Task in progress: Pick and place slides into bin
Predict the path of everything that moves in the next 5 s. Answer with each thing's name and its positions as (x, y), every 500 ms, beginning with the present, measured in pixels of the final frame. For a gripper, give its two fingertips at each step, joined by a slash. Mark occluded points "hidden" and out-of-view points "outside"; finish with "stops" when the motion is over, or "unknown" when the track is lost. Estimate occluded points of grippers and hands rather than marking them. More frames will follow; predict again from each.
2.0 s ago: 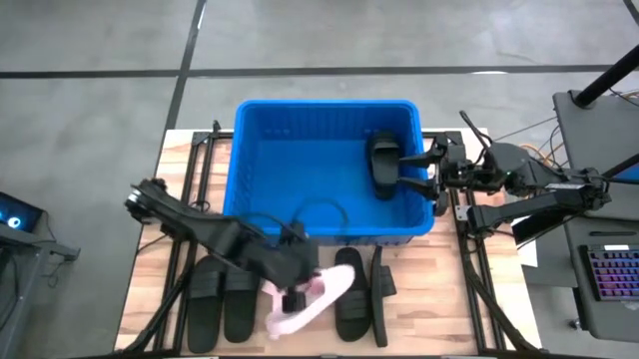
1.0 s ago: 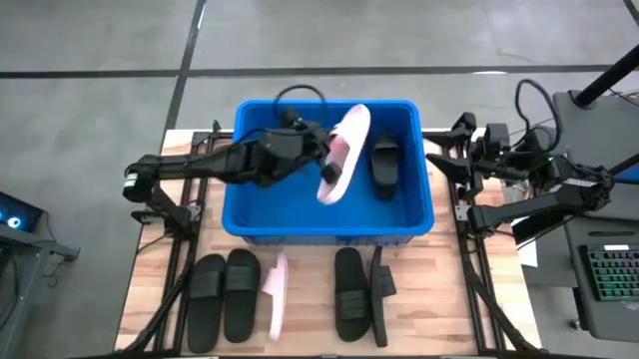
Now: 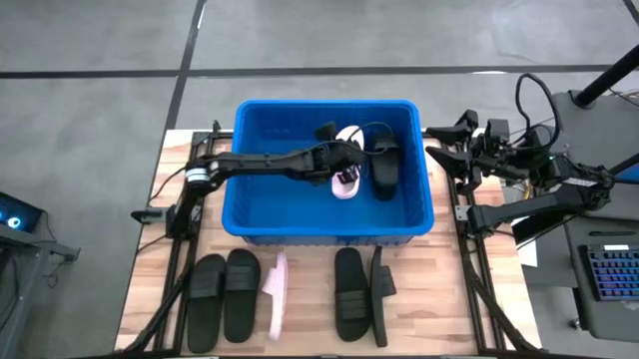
robot's left gripper: (346, 141)/(346, 141) (346, 142)/(346, 142) (347, 144)/(347, 144) (347, 144)/(348, 146) (352, 149)/(358, 164) (349, 154)/(356, 172) (341, 179)/(345, 202) (299, 234)/(305, 257) (262, 273)/(271, 292) (249, 280)/(257, 299) (258, 278)/(264, 297)

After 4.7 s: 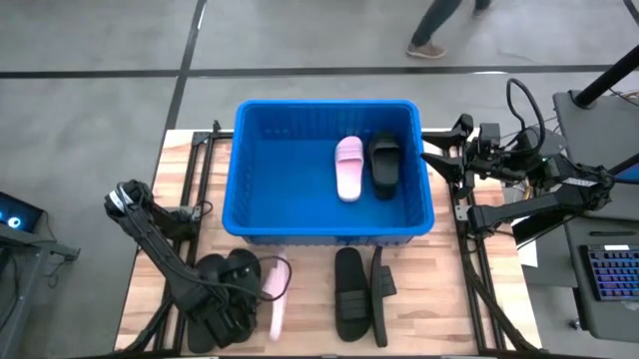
pink slide sandal: (277, 295) (277, 295) (279, 295) (284, 294) (286, 298) (294, 310) (311, 270) (332, 192) (343, 150) (341, 158) (345, 157)
robot's left gripper: (255, 284)/(261, 304) (258, 278)/(264, 297) (263, 273)/(270, 291) (275, 274)/(282, 292) (286, 274)/(291, 287) (301, 295)/(301, 295) (333, 272)/(333, 272) (339, 151)/(339, 151) (330, 122)/(330, 122) (334, 135)/(334, 135) (340, 134)/(340, 134)
robot's right gripper: (421, 153)/(422, 137) (421, 153)/(422, 137) (421, 153)/(422, 137) (421, 153)/(422, 136) (421, 153)/(422, 136) (421, 153)/(422, 136) (421, 153)/(422, 136) (430, 149)/(431, 133) (438, 146)/(437, 131) (436, 142)/(437, 128) (436, 141)/(437, 127)

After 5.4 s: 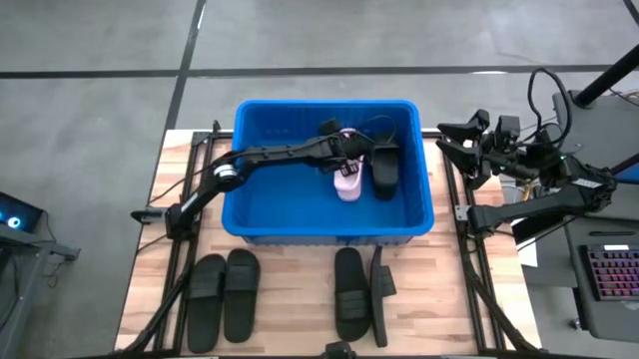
pink slide sandal: (346, 160) (350, 162) (353, 167) stops
robot's left gripper: (343, 138)/(343, 138) (346, 138)/(348, 142) (351, 140)/(357, 156) (353, 144)/(357, 162) (352, 143)/(355, 162) (358, 149)/(362, 171) (354, 179)/(359, 204) (346, 223)/(350, 248) (292, 262)/(297, 286) (251, 295)/(256, 322) (228, 318)/(231, 346)
robot's right gripper: (436, 141)/(437, 127) (436, 141)/(437, 127) (436, 141)/(437, 127) (436, 141)/(437, 127) (436, 141)/(437, 127) (434, 142)/(435, 128) (430, 147)/(432, 132) (429, 148)/(431, 133) (429, 147)/(430, 134) (419, 150)/(420, 138) (406, 155)/(408, 143)

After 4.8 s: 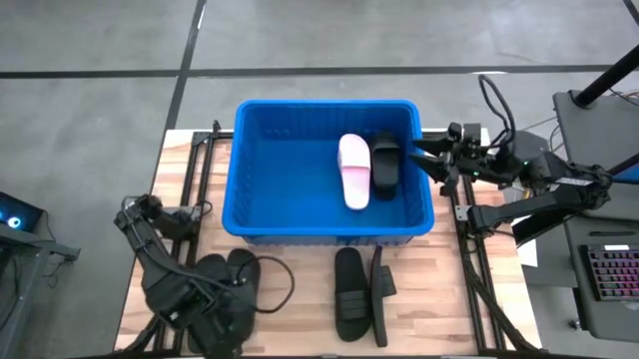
black slide sandal: (206, 302) (206, 302) (206, 302) (206, 302) (206, 302) (206, 302) (206, 302) (206, 302) (205, 304) (201, 315) (201, 323)
robot's left gripper: (235, 311)/(240, 338) (220, 317)/(222, 345) (195, 312)/(199, 338) (190, 297)/(195, 321) (204, 289)/(209, 311) (197, 275)/(206, 294) (198, 272)/(206, 287) (202, 280)/(206, 288) (203, 285)/(203, 285) (201, 295)/(201, 295) (203, 295)/(203, 295)

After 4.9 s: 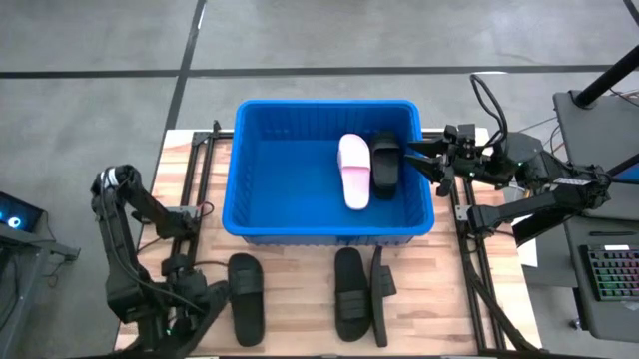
black slide sandal: (198, 324) (213, 319) (240, 308) (268, 254) (296, 200) (315, 168) (319, 168) (320, 167) (320, 169) (321, 172) (322, 174)
robot's left gripper: (200, 296)/(200, 296) (228, 291)/(228, 291) (258, 274)/(258, 274) (277, 210)/(277, 210) (283, 141)/(283, 141) (308, 142)/(308, 142) (317, 144)/(317, 144) (321, 140)/(321, 140) (318, 146)/(318, 146) (320, 144)/(322, 150) (319, 146)/(324, 165)
robot's right gripper: (404, 156)/(406, 144) (404, 155)/(407, 144) (404, 155)/(407, 144) (405, 155)/(407, 143) (422, 137)/(423, 124) (419, 142)/(422, 126) (419, 145)/(422, 128) (436, 141)/(439, 124) (456, 134)/(456, 119) stops

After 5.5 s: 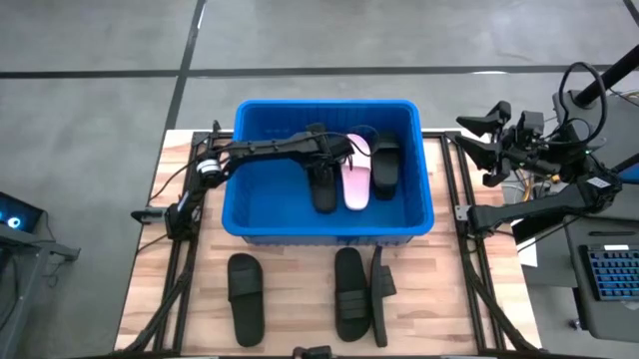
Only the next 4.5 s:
robot's left gripper: (320, 140)/(325, 162) (321, 144)/(326, 167) (323, 137)/(333, 161) (345, 164)/(351, 191) (322, 207)/(316, 237) (290, 261)/(282, 289) (248, 282)/(248, 311) (223, 281)/(231, 308) (231, 279)/(243, 304) (242, 278)/(251, 304)
robot's right gripper: (454, 136)/(455, 120) (454, 133)/(456, 118) (455, 129)/(458, 114) (455, 128)/(458, 114) (456, 128)/(457, 114) (456, 127)/(457, 115) (450, 129)/(450, 117) (433, 134)/(435, 122) (418, 139)/(421, 128) (418, 139)/(421, 128)

